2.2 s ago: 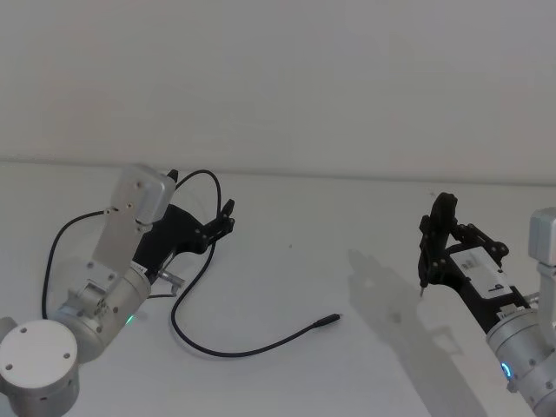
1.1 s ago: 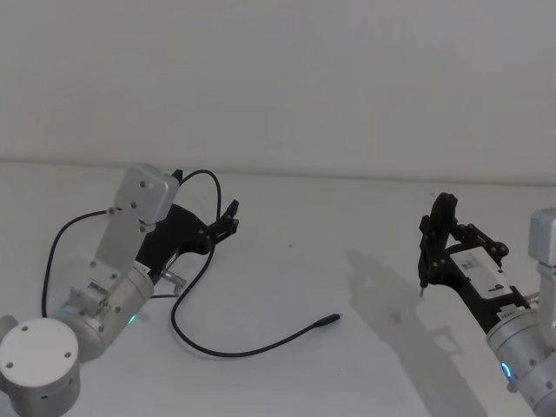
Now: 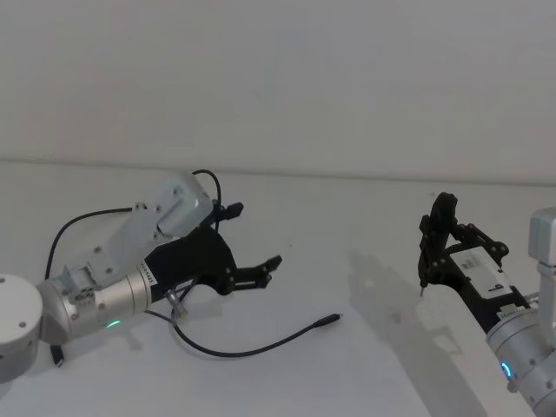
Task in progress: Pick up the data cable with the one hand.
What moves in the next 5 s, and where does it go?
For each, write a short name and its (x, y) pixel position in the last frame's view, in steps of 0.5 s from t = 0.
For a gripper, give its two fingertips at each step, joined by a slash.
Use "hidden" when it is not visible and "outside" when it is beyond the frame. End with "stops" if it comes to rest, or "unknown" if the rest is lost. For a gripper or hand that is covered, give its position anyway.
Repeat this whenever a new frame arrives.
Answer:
left gripper: (242, 206)/(280, 258) (249, 237)/(278, 293) (256, 267)/(276, 329) (262, 288)/(277, 352) (264, 295)/(281, 355) (265, 296)/(285, 354) (272, 301)/(290, 348) (274, 303)/(290, 345) (276, 306)/(290, 343) (277, 308)/(289, 340) (277, 310)/(288, 338)

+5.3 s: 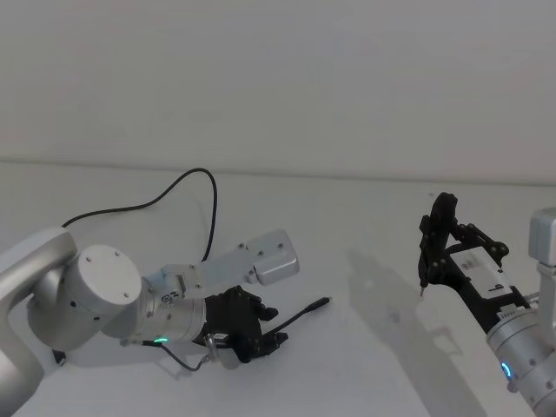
black data cable: (178, 266) (177, 260) (177, 258) (180, 250) (183, 244) (185, 240) stops
black test pen: (434, 239) (434, 239) (435, 237) (436, 212) (431, 190) (421, 177) (410, 172) (399, 169) stops
left gripper: (277, 312)/(288, 336) (276, 319)/(280, 328) (277, 317)/(280, 322) (287, 288)/(289, 293) (296, 267)/(299, 272) (301, 257)/(303, 262) stops
right gripper: (426, 218)/(450, 222) (426, 218)/(450, 222) (426, 216)/(451, 220) (429, 190)/(452, 196) (425, 167)/(449, 175) (416, 154)/(440, 163) (404, 148)/(429, 158) (394, 145)/(418, 155) (392, 146)/(416, 155) stops

